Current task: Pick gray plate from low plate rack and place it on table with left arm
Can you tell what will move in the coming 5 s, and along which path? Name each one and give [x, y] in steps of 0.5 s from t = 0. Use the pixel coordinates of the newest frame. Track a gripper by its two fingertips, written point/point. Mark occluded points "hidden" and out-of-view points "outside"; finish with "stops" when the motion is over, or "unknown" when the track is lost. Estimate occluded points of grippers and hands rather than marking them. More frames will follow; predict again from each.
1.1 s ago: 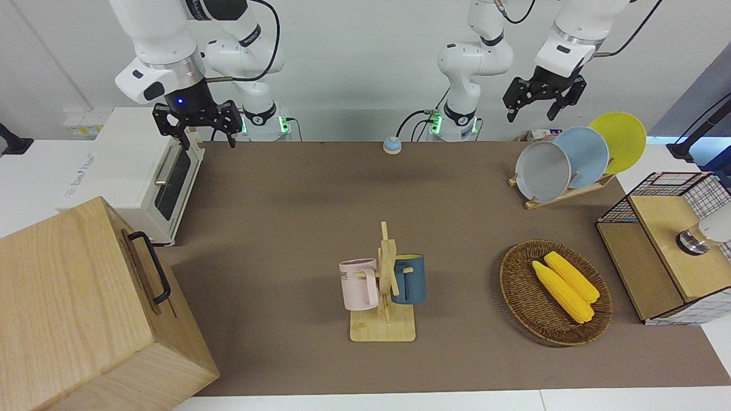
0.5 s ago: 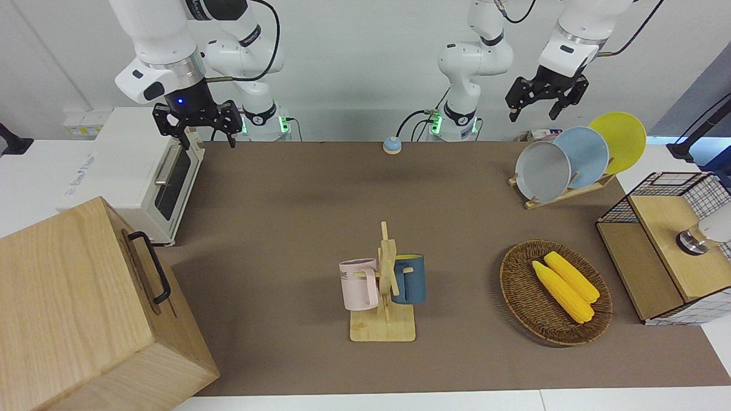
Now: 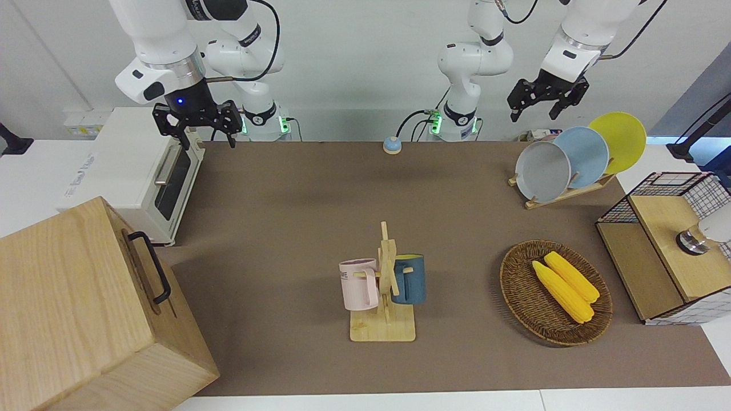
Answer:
gray plate: [543, 171] [543, 171] [543, 171] [543, 171] [543, 171] [543, 171] [543, 171] [543, 171] [544, 167] [548, 157] [551, 133]
robot's left gripper: [515, 120]/[551, 117] [528, 119]/[563, 117] [550, 128]/[583, 125] [542, 147]/[573, 143] [553, 152]/[584, 149] [546, 157]/[576, 156] [542, 161]/[571, 159] [552, 163]/[558, 163] [552, 163]/[555, 162] [559, 150]/[562, 150] [570, 122]/[573, 122]

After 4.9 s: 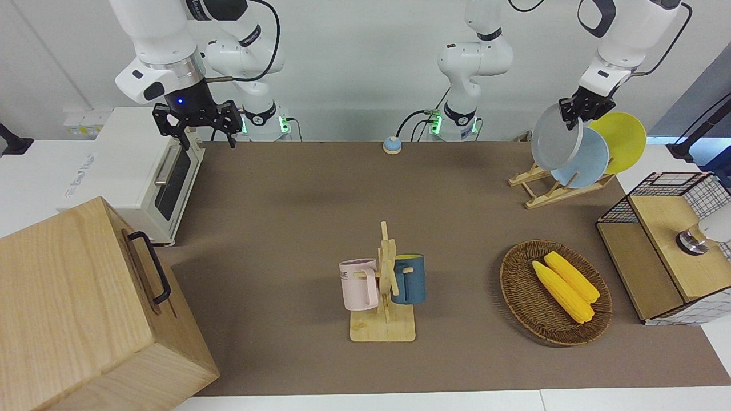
gray plate: [556, 137] [538, 121] [508, 129] [484, 147] [469, 162] [459, 173] [454, 177] [449, 181] [443, 186] stops
robot's left gripper: [569, 129]/[572, 129] [556, 112]/[559, 112] [523, 115]/[525, 115] [500, 141]/[502, 141] [484, 156]/[486, 157] [472, 170]/[474, 171] [470, 173]/[472, 175] [464, 167]/[480, 177] [469, 165]/[494, 171] [486, 140]/[517, 142] [506, 118]/[540, 117]

